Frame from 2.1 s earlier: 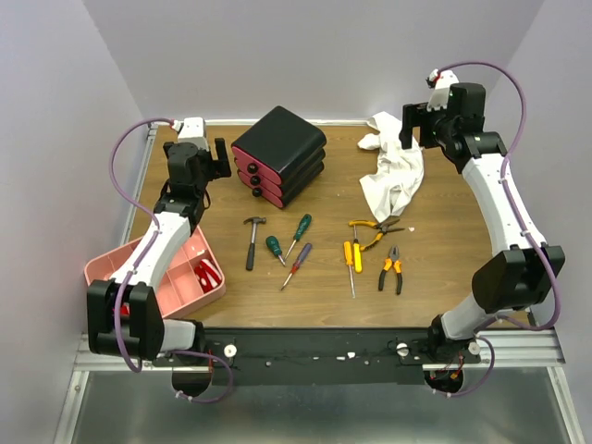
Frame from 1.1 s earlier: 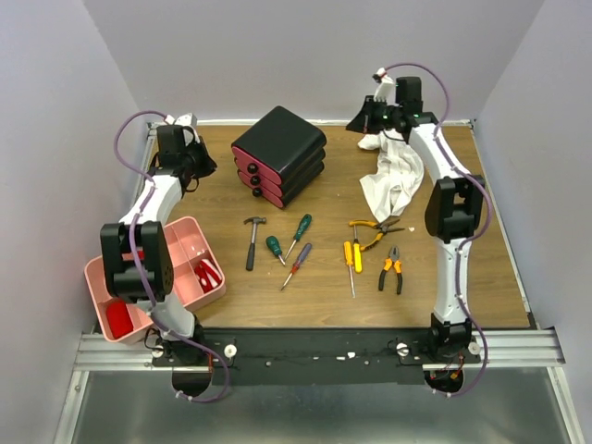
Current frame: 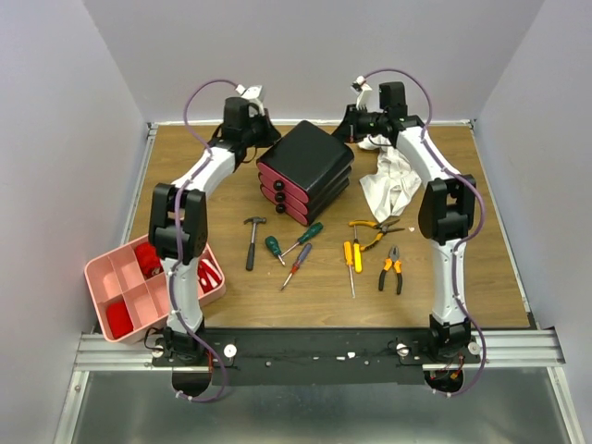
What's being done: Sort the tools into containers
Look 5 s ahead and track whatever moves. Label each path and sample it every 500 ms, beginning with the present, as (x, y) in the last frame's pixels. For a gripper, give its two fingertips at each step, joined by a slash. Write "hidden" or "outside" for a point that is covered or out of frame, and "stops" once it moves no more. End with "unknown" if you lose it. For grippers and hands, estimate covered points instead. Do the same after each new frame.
black drawer cabinet: (305, 172) (305, 172) (305, 172) (306, 172) (311, 168) (317, 161) stops
pink drawer with black knob: (303, 166) (303, 166) (303, 166) (304, 166) (309, 161) (309, 159) (287, 176) (282, 179) stops
robot's left gripper: (278, 134)/(278, 134) (218, 137)/(239, 133) (259, 190)/(275, 191) (274, 185)/(284, 185) (285, 173)/(290, 173) (284, 170)/(289, 170) (262, 192)/(267, 193) (231, 194)/(250, 200) (221, 195)/(243, 199) (207, 185)/(231, 186) (196, 187)/(222, 187)
robot's right gripper: (330, 139)/(330, 139) (346, 135)/(349, 135) (347, 121)/(355, 117) (340, 131)/(346, 125) (333, 143)/(339, 137) (331, 146)/(336, 139) (331, 149)/(336, 143) (336, 145)/(342, 138) (357, 225)/(356, 211) (352, 247)/(363, 242) (356, 253)/(365, 251)

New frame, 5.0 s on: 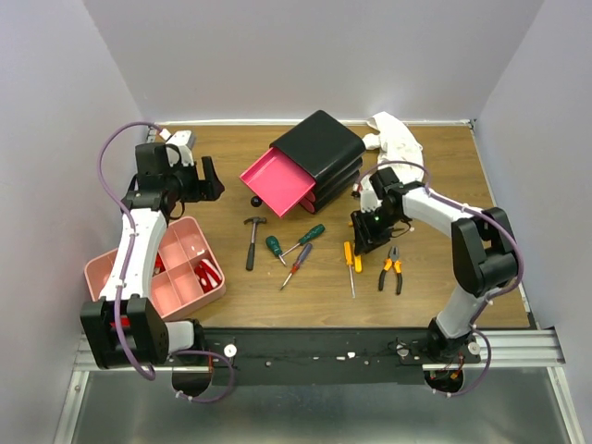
short yellow screwdriver: (357, 251) (352, 251) (347, 231) (331, 176) (288, 172) (274, 190) (265, 202) stops
long yellow screwdriver: (350, 266) (347, 267) (345, 267) (345, 267) (345, 267) (345, 267) (345, 267) (346, 266) (345, 253) (324, 208) (297, 169)
robot's left gripper: (196, 187)/(222, 187) (191, 190)/(217, 188) (189, 185)/(216, 183) (195, 197)/(216, 188) (199, 203)/(217, 191) (197, 198)/(215, 185) (195, 191)/(214, 178) (180, 198)/(198, 183) (177, 198)/(194, 182) (180, 201)/(196, 185) (180, 202)/(197, 187)
robot's right gripper: (356, 253)/(365, 251) (347, 256)/(356, 254) (361, 255)/(361, 255) (335, 176)/(335, 176) (290, 176)/(290, 176) (298, 195)/(308, 185) (337, 259)/(342, 244) (329, 262)/(335, 248) (332, 254)/(332, 254) (312, 194)/(312, 194) (277, 156)/(277, 156)

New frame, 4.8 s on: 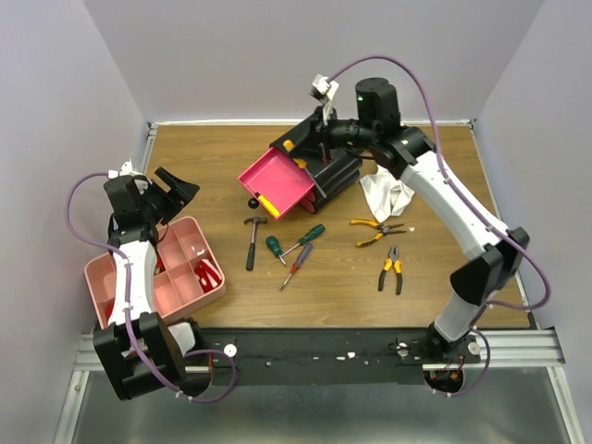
long yellow screwdriver: (304, 168) (288, 169) (273, 179) (265, 197) (265, 197) (265, 196) (261, 192) stops
blue and red screwdriver: (297, 265) (297, 265) (297, 265) (297, 265) (297, 265) (297, 265) (297, 265) (297, 265) (296, 266) (298, 258) (284, 218)
robot's right gripper: (292, 151)/(292, 151) (271, 150)/(271, 150) (265, 165)/(271, 162) (294, 202)/(299, 186) (295, 232)/(294, 226) (281, 230)/(281, 230) (275, 214)/(275, 214) (300, 260)/(295, 249) (304, 269)/(296, 258) (308, 266)/(308, 266) (277, 174)/(277, 174)

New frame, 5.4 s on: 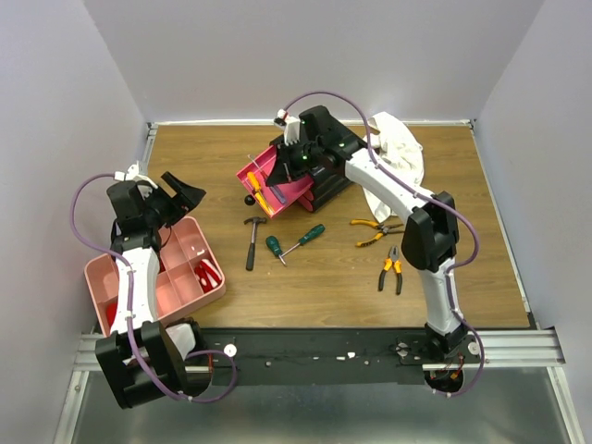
long green screwdriver: (304, 239) (304, 239) (304, 240) (304, 243) (295, 216) (279, 175) (276, 184) stops
robot's right gripper: (270, 183)/(270, 183) (278, 193)/(288, 181) (314, 244)/(311, 225) (318, 243)/(311, 228) (336, 241)/(335, 240) (291, 188)/(292, 187) (284, 183)/(297, 181) (304, 240)/(317, 229) (273, 254)/(296, 238) (261, 240)/(284, 230) (265, 249)/(282, 240)

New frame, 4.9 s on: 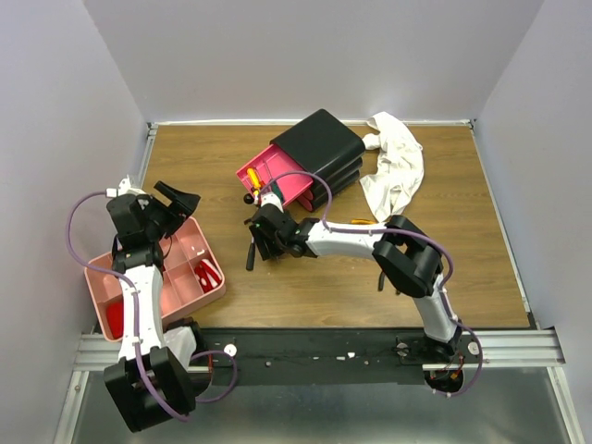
stubby green screwdriver: (272, 245) hidden (280, 220) (275, 173) stops
robot's left gripper: (181, 213)/(197, 196) (181, 215)/(197, 198) (188, 221)/(202, 203) (187, 218)/(203, 201) (194, 207)/(211, 192) (222, 191)/(240, 187) (251, 164)/(251, 164) (269, 182)/(269, 182) (277, 174)/(277, 174) (279, 158)/(279, 158) (267, 174)/(267, 174)
robot's right gripper: (264, 249)/(283, 239) (283, 252)/(283, 252) (288, 222)/(289, 220) (289, 163)/(292, 161) (280, 164)/(304, 151) (342, 122)/(369, 114) (345, 125)/(348, 123) (352, 137)/(352, 137) (354, 141)/(354, 141) stops

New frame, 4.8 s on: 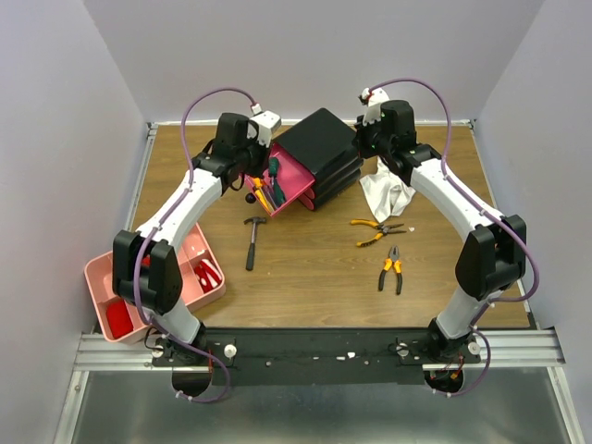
black drawer cabinet: (319, 158) (319, 158) (319, 158) (319, 158) (320, 161) (322, 167) (321, 170) (322, 171) (323, 171) (325, 171) (327, 173)
pink drawer with black knob: (277, 179) (277, 179) (277, 179) (277, 179) (276, 179) (307, 166) (317, 163) (320, 164) (320, 165) (322, 164) (325, 166)
short yellow screwdriver: (260, 196) (260, 196) (260, 196) (260, 196) (257, 196) (289, 184) hidden hidden hidden hidden hidden
robot's left gripper: (268, 166)/(268, 166) (272, 177)/(272, 177) (261, 174)/(261, 174) (229, 197)/(229, 197) (246, 191)/(246, 191) (273, 177)/(273, 177) (283, 175)/(283, 175) (267, 179)/(284, 182) (274, 193)/(286, 193) (285, 189)/(294, 188) (288, 189)/(299, 188)
robot's right gripper: (355, 141)/(355, 141) (355, 141)/(355, 141) (360, 138)/(360, 138) (372, 116)/(372, 116) (351, 134)/(351, 134) (351, 142)/(352, 142) (345, 147)/(346, 146) (352, 140)/(356, 138) (348, 119)/(353, 116) (337, 139)/(341, 135) (336, 141)/(340, 137)

